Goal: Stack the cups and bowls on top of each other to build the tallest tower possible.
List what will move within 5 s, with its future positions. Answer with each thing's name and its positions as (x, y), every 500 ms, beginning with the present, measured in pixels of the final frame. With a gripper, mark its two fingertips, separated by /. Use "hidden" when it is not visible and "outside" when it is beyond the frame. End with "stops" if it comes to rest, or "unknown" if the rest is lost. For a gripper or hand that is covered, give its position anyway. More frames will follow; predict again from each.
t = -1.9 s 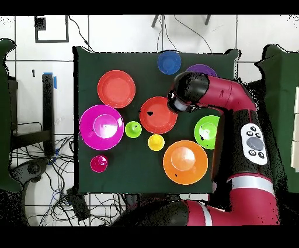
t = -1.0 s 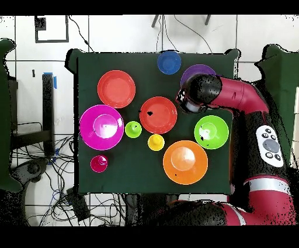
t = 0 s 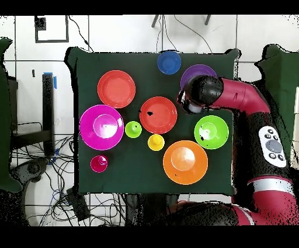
gripper: (184, 101)/(193, 104) (189, 109)/(198, 112) (194, 115)/(203, 118) (196, 116)/(205, 119) (193, 119)/(202, 122) (188, 121)/(197, 123) (187, 120)/(196, 123) (188, 120)/(196, 123) (193, 122)/(201, 125) (195, 126)/(203, 129) (195, 128)/(203, 130)

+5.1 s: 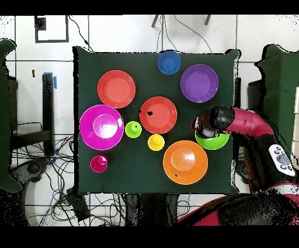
green bowl: (212, 133) (212, 133) (212, 133) (212, 133) (215, 133) (217, 133) (217, 133) (216, 130) (211, 124) (207, 120) (204, 117)
gripper: (195, 127)/(203, 130) (194, 127)/(202, 130) (194, 127)/(202, 129) (194, 127)/(202, 129) (199, 127)/(200, 127) (202, 126)/(202, 126) (203, 126)/(203, 126) (201, 124)/(201, 124) (195, 119)/(195, 119) (190, 116)/(190, 116) (185, 116)/(185, 116)

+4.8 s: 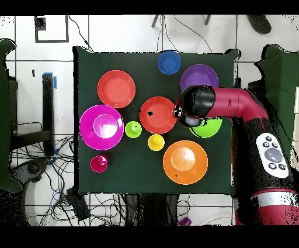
green bowl: (205, 120) (201, 113) (196, 102) (183, 89) (166, 78) (160, 70) (166, 65) (173, 59) (178, 53) (180, 53) (178, 55)
gripper: (187, 116)/(187, 116) (183, 113)/(183, 113) (178, 97)/(178, 97) (164, 85)/(164, 85) (144, 75)/(144, 75) (140, 69)/(140, 69) (151, 62)/(151, 62) (159, 54)/(159, 54) (162, 46)/(162, 46) (163, 46)/(163, 46) (161, 49)/(161, 49)

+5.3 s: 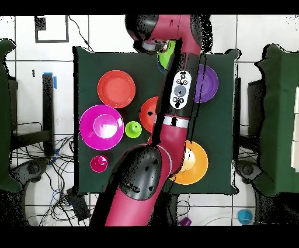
green bowl: (177, 55) (171, 53) (167, 53) (163, 55) (164, 55) (168, 55) (170, 55) (170, 55) (171, 55) (172, 56) (173, 57)
gripper: (159, 49)/(159, 49) (154, 48)/(154, 48) (147, 48)/(147, 48) (145, 53)/(145, 53) (146, 54)/(146, 54) (152, 55)/(152, 55) (154, 55)/(154, 55) (155, 55)/(155, 55) (155, 56)/(155, 56) (157, 57)/(157, 57) (158, 57)/(158, 57)

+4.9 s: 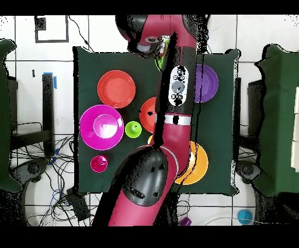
gripper: (158, 57)/(158, 57) (154, 58)/(161, 58) (156, 58)/(165, 59) (154, 59)/(163, 60) (135, 62)/(145, 62) (120, 67)/(130, 67) (116, 72)/(126, 72) (119, 76)/(129, 75) (125, 80)/(135, 80) (129, 88)/(139, 89) (135, 92)/(144, 93)

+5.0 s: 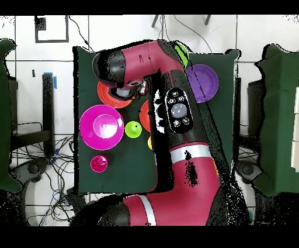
gripper: (135, 92)/(145, 93) (145, 94)/(154, 96) (151, 92)/(160, 94) (148, 94)/(156, 96) (137, 93)/(146, 95) (122, 87)/(132, 90) (102, 86)/(112, 89) (79, 84)/(89, 89) (85, 86)/(93, 92) (95, 89)/(103, 95) (102, 91)/(109, 96)

